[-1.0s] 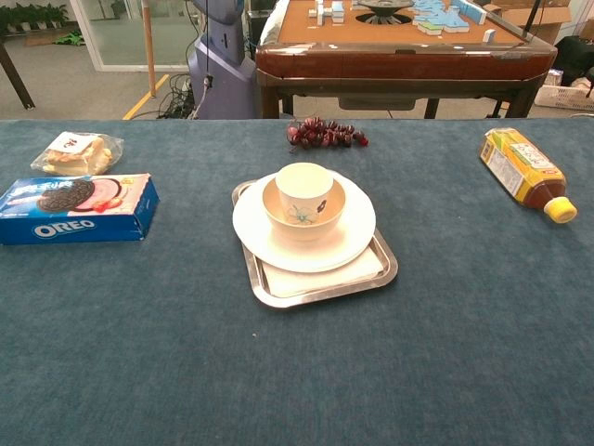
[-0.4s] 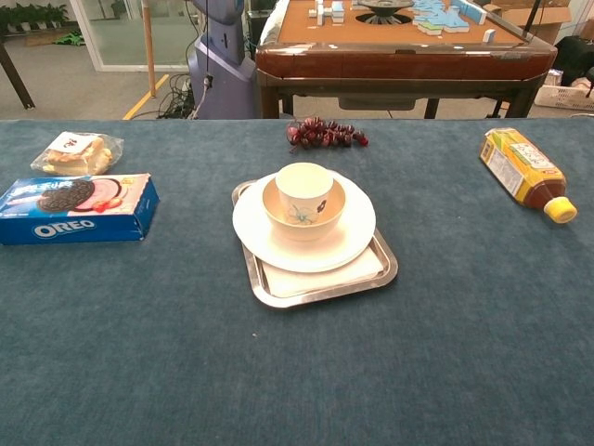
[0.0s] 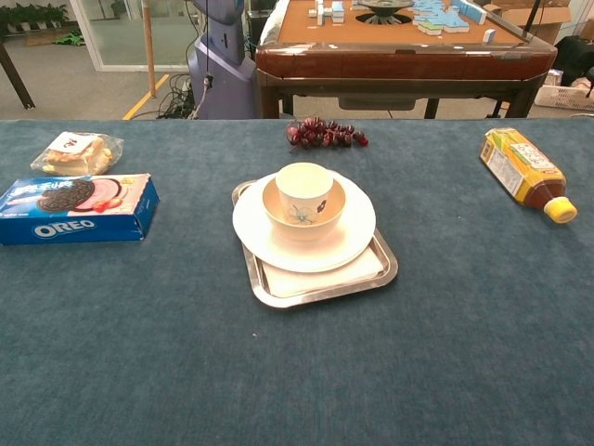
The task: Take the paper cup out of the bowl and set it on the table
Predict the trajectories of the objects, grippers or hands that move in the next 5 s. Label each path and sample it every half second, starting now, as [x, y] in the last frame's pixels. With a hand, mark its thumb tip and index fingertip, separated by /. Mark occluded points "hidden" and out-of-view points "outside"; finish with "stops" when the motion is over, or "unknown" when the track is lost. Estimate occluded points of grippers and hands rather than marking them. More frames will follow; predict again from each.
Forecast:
five-fingered robot hand: outside outside outside [512, 138]/[501, 98] [444, 141]/[434, 105] [404, 163]/[391, 130] [369, 173]/[352, 142] [348, 183]/[329, 153] [333, 192]/[316, 164] [318, 194]/[315, 178] [315, 196]/[319, 183]

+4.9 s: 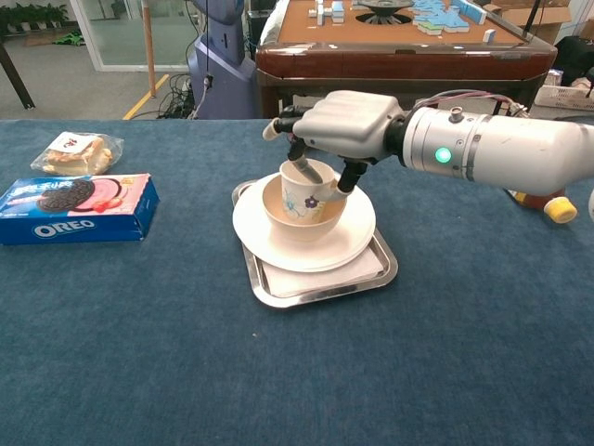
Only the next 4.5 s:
white floral paper cup: [306, 193] [308, 180] [305, 157] [341, 126] [416, 151] [444, 194] [453, 219] [459, 233] stops
five-fingered robot hand: [316, 196]/[319, 183] [311, 193]/[320, 184] [302, 174]/[314, 163] [336, 142]/[351, 130] [410, 162]/[426, 152] [436, 203]/[452, 193] [451, 232]/[448, 211] [472, 230]/[451, 197] [563, 185]/[545, 144] outside

